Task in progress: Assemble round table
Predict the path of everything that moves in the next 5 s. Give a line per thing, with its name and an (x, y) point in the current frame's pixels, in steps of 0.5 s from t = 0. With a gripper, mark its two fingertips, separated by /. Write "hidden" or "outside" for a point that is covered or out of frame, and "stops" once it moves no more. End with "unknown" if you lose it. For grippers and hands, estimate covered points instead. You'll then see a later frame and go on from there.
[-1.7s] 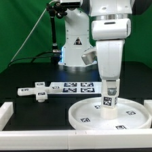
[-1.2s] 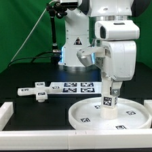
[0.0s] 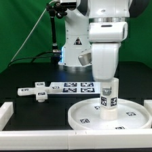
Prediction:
gripper: (107, 94)/(109, 89) (105, 94)/(112, 90) (102, 94)/(116, 90) (101, 93)/(117, 91) (100, 92)/(117, 92) (104, 91)/(117, 93) (101, 91)/(121, 93) (98, 93)/(125, 91) (98, 94)/(124, 89) (103, 95)/(122, 88) (107, 97)/(117, 88)

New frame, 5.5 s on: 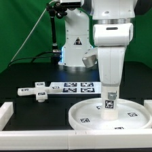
gripper: (113, 98)/(114, 88) (112, 96)/(113, 90) (110, 96)/(114, 91) (105, 95)/(118, 91) (103, 95)/(119, 92) (101, 93)/(118, 93) (102, 91)/(117, 94) (104, 91)/(113, 95) (107, 90)/(111, 96) (106, 90)/(122, 95) (100, 92)/(125, 93)

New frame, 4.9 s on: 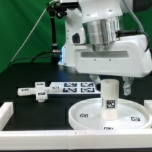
gripper: (102, 91)/(124, 94) (99, 92)/(128, 91) (98, 93)/(126, 90) (101, 93)/(120, 91) (101, 92)/(118, 92) (101, 91)/(117, 93) (96, 88)/(123, 89) (94, 83)/(121, 81) (84, 80)/(110, 78) (72, 74)/(97, 71) (56, 77)/(80, 74)

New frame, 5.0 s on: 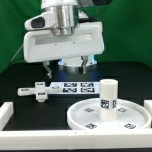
gripper: (56, 77)/(80, 74) (54, 80)/(75, 76) (49, 81)/(65, 76) (36, 83)/(48, 77) (29, 85)/(43, 79) (26, 86)/(40, 81) (26, 88)/(41, 82) (29, 90)/(43, 83) (30, 92)/(44, 85) (32, 92)/(46, 85) (31, 93)/(45, 86)

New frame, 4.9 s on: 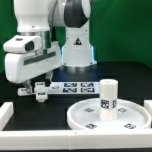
white cylindrical table leg: (109, 98) (109, 98) (109, 98) (109, 98) (109, 98) (109, 98) (109, 98) (111, 95) (113, 93) (112, 95) (110, 98)
white round tabletop: (109, 117) (109, 117) (109, 117) (109, 117) (109, 117) (109, 117) (109, 117) (110, 115) (110, 112) (111, 114) (111, 117)
white cross-shaped table base: (41, 91) (41, 91) (41, 91) (41, 91) (58, 79) (72, 72) (89, 64) (99, 65) (104, 69) (102, 69) (101, 66)
gripper: (31, 92)/(45, 86) (33, 94)/(47, 87) (33, 95)/(47, 88) (35, 94)/(44, 89) (48, 84)/(58, 80) (71, 73)/(83, 69) (81, 67)/(92, 63) (89, 64)/(100, 59) (99, 72)/(108, 65) (98, 73)/(107, 66) (91, 66)/(100, 60)

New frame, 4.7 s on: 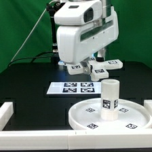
white cylindrical table leg: (110, 98) (110, 98) (110, 98) (110, 98) (108, 97) (107, 97) (107, 97) (107, 97) (107, 97) (108, 97) (110, 97)
white round tabletop: (111, 117) (111, 117) (111, 117) (111, 117) (109, 116) (108, 115) (107, 116) (107, 116) (107, 116) (108, 116) (110, 116)
white cross-shaped table base: (95, 69) (104, 64) (108, 64) (109, 68) (108, 73) (108, 76) (107, 76) (107, 75) (107, 76) (108, 76) (109, 75)
gripper: (90, 72)/(99, 65) (100, 64)/(110, 58) (103, 67)/(112, 60) (104, 72)/(112, 66) (103, 76)/(112, 69) (103, 79)/(112, 73) (102, 79)/(111, 73) (102, 79)/(111, 73) (98, 79)/(114, 74) (99, 78)/(118, 75) (100, 77)/(119, 76)

